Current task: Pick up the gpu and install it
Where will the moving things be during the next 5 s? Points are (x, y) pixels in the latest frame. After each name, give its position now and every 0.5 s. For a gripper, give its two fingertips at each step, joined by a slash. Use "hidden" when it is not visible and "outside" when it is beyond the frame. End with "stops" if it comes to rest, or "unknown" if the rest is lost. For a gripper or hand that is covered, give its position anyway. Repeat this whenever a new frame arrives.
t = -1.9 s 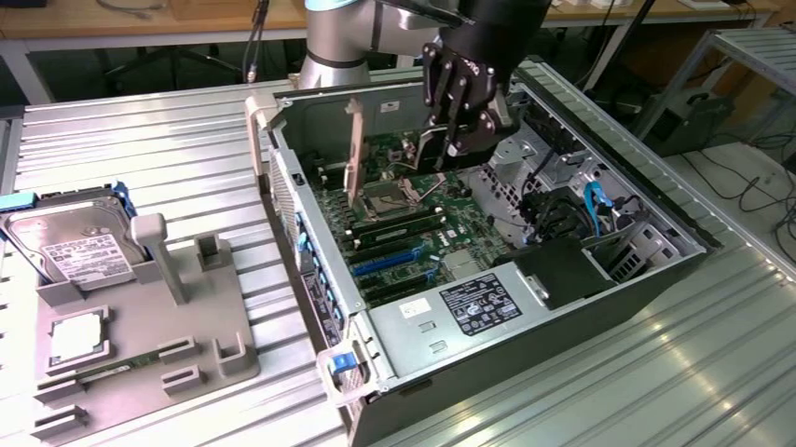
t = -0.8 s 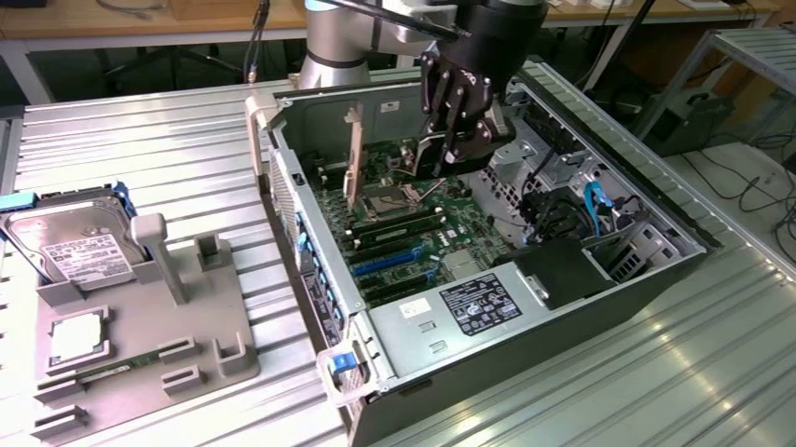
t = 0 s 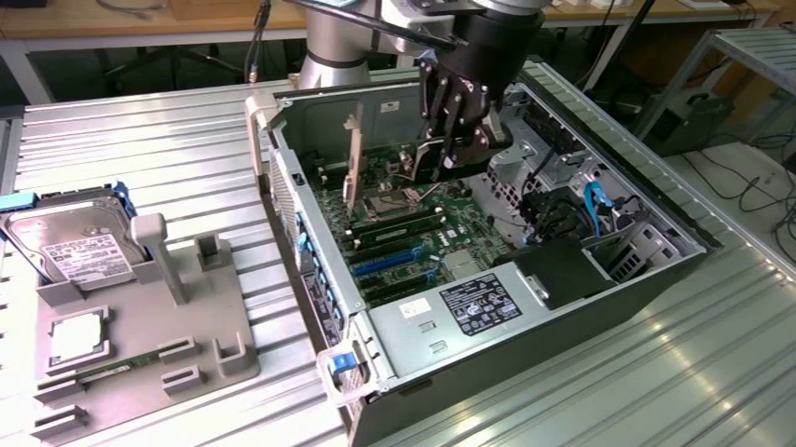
graphics card with metal bracket: (419, 156) (418, 159) (417, 162) (416, 166) (416, 168) (415, 172) (414, 176) (413, 179) (413, 182) (412, 187) (411, 192)
gripper: (433, 166)/(441, 178) (433, 169)/(440, 180) (432, 172)/(439, 183) (431, 176)/(438, 187) (430, 179)/(437, 190) (429, 181)/(436, 193) (428, 184)/(435, 196) (427, 187)/(434, 198) (427, 189)/(434, 201) stops

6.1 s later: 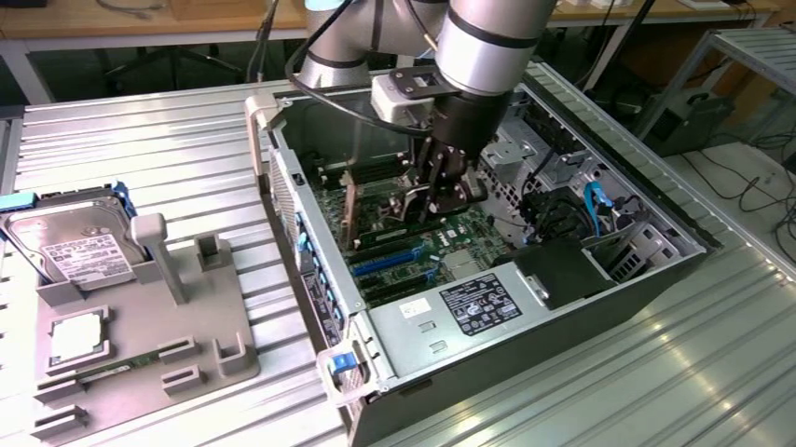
graphics card with metal bracket: (409, 202) (407, 208) (404, 214) (402, 220) (399, 226) (397, 228) (396, 230) stops
gripper: (421, 206)/(428, 218) (414, 218)/(421, 229) (410, 226)/(416, 237) (408, 228)/(414, 239) (407, 230)/(414, 241) (406, 232)/(412, 243) (404, 233)/(411, 245) stops

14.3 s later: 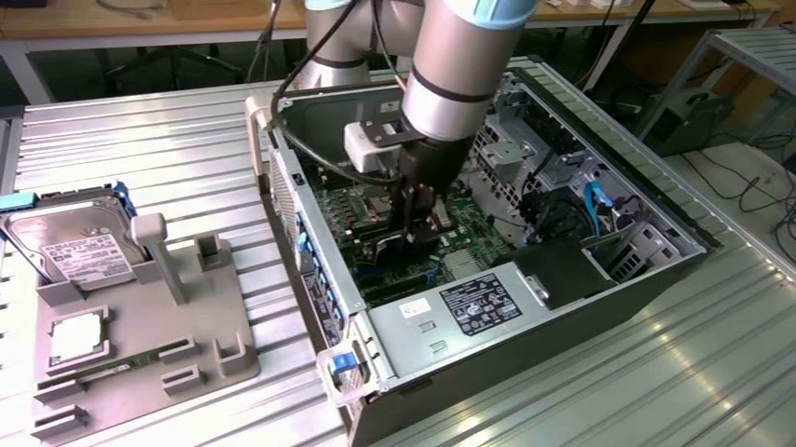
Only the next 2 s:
gripper: (396, 226)/(407, 245) (399, 216)/(410, 236) (401, 219)/(408, 231) (404, 224)/(405, 225) (404, 224)/(405, 224)

